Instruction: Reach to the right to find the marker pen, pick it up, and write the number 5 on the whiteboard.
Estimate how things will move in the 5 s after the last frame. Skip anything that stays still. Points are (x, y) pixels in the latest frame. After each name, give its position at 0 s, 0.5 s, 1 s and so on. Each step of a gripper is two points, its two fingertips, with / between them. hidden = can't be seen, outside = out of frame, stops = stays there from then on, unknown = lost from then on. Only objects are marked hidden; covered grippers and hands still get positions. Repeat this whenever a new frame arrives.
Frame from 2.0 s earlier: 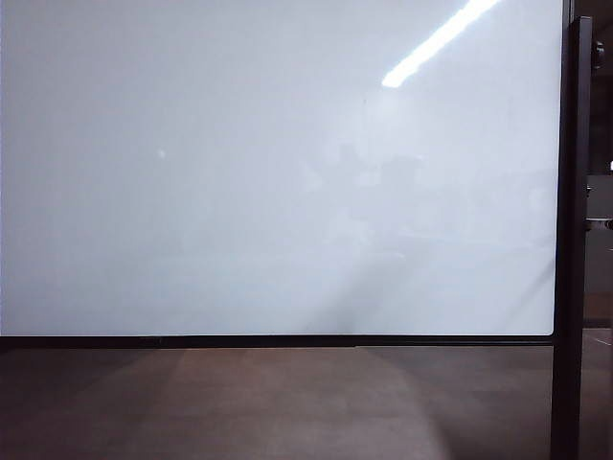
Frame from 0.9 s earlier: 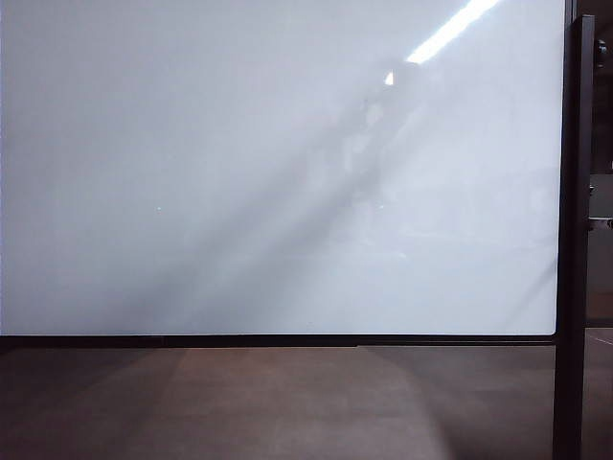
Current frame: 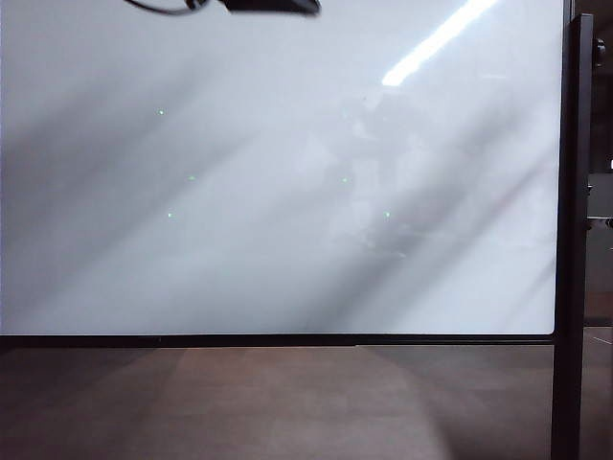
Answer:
marker pen: (604, 223) (604, 223) (604, 223) hidden hidden hidden hidden hidden hidden (494, 5) (443, 32)
robot's left gripper: (315, 7)/(315, 7) (395, 29)/(395, 29) (406, 119)/(406, 119) (406, 121)/(406, 121) (395, 130)/(395, 130) (395, 130)/(395, 130) (394, 132)/(394, 132) (393, 137)/(393, 137) (339, 21)/(339, 21) outside outside
robot's right gripper: outside (599, 183)/outside (589, 202)/outside (587, 217)/outside (581, 211)/(611, 207) (583, 216)/(608, 214) (590, 223)/(608, 222) (598, 222)/(598, 222) outside outside (437, 23)/(437, 23)

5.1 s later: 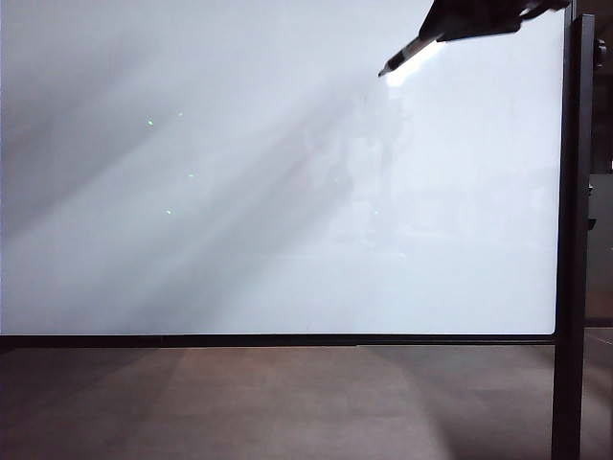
marker pen: (420, 43) (378, 81) (369, 105) (367, 106) (369, 107) (374, 109) (384, 110) (384, 105) (365, 88) (369, 93) (370, 94)
robot's left gripper: outside (228, 23)/(228, 23) (236, 35)/(236, 35) (237, 40)/(237, 40) (237, 40)/(237, 40) (237, 40)/(237, 40) (237, 41)/(237, 41) (236, 46)/(236, 46) stops
robot's right gripper: (422, 38)/(422, 38) (381, 77)/(381, 77) (371, 105)/(371, 105) (372, 104)/(372, 104) (377, 104)/(377, 104) (384, 105)/(384, 105) (393, 108)/(393, 108) (394, 104)/(394, 104) (368, 82)/(368, 82) (372, 90)/(372, 90) (370, 91)/(370, 91)

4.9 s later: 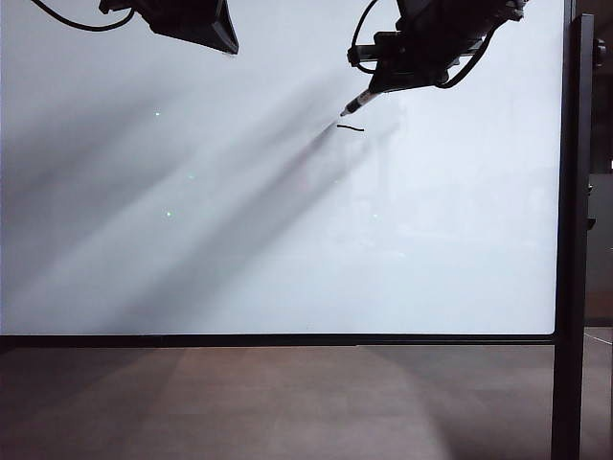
marker pen: (371, 94) (366, 95) (366, 106) (367, 112) (367, 110) (367, 109) (369, 117) (371, 121) (370, 116) (369, 102) (368, 106)
robot's right gripper: (375, 89)/(375, 89) (369, 90)/(369, 90) (369, 100)/(369, 100) (372, 108)/(372, 108) (371, 105)/(371, 105) (371, 104)/(371, 104) (372, 111)/(372, 111) (373, 116)/(373, 116) (373, 112)/(373, 112) (373, 96)/(373, 96) (372, 97)/(372, 97)

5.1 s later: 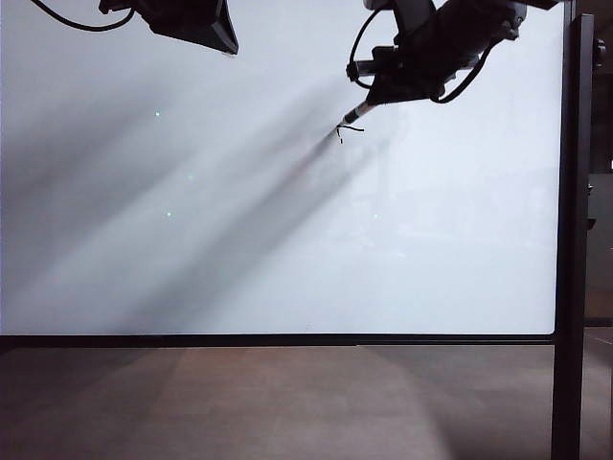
marker pen: (368, 106) (366, 111) (363, 123) (368, 129) (369, 138) (372, 140) (379, 140) (386, 139) (391, 139) (394, 144) (399, 172)
robot's right gripper: (371, 101)/(371, 101) (370, 107)/(370, 107) (368, 119)/(368, 119) (376, 126)/(376, 126) (376, 135)/(376, 135) (380, 137)/(380, 137) (395, 134)/(395, 134) (400, 133)/(400, 133) (403, 137)/(403, 137) (404, 141)/(404, 141) (407, 167)/(407, 167)

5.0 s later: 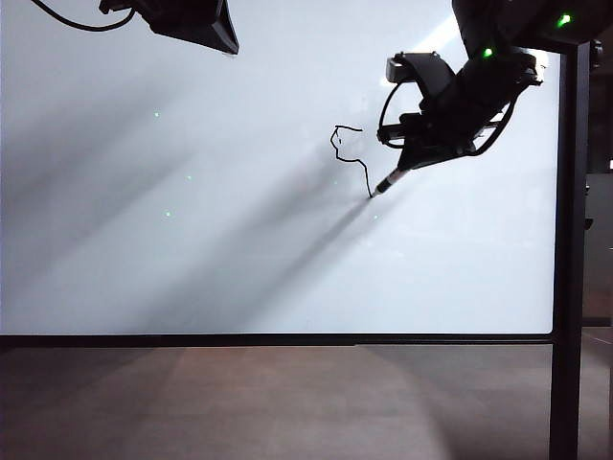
marker pen: (399, 172) (396, 164) (375, 115) (367, 115) (366, 140) (366, 150) (366, 158) (366, 177) (364, 166) (370, 160) (376, 165)
robot's right gripper: (406, 166)/(406, 166) (406, 166)/(406, 166) (381, 90)/(381, 90) (369, 123)/(369, 123) (370, 142)/(370, 142) (368, 144)/(368, 144) (369, 149)/(369, 149) (368, 170)/(368, 170) (366, 160)/(366, 160) (375, 155)/(375, 155) (381, 159)/(381, 159)

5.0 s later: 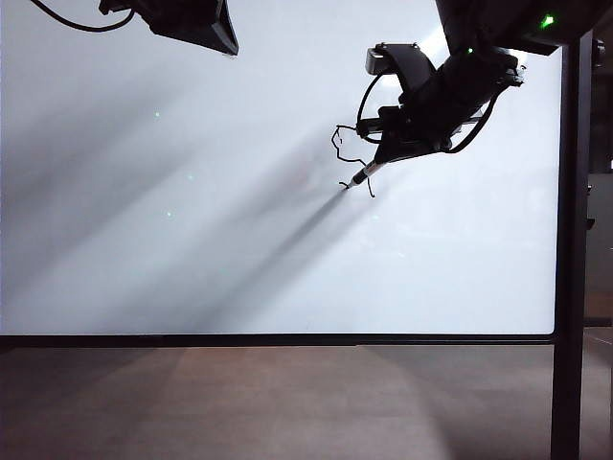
marker pen: (376, 165) (376, 165) (375, 166) (379, 169) (388, 172) (393, 173) (397, 170) (407, 158) hidden hidden hidden
robot's left gripper: (236, 51)/(236, 51) (235, 51)/(235, 51) (235, 51)/(235, 51) (236, 51)/(236, 51) (236, 51)/(236, 51) (236, 51)/(236, 51) (235, 51)/(235, 51) (236, 51)/(236, 51) (235, 51)/(235, 51) (238, 27)/(238, 27) outside
robot's right gripper: (381, 159)/(381, 159) (378, 159)/(378, 159) (377, 158)/(377, 158) (381, 161)/(381, 161) (396, 167)/(396, 167) (400, 168)/(400, 168) (403, 163)/(403, 163) (406, 161)/(406, 161) (432, 28)/(432, 28) outside outside

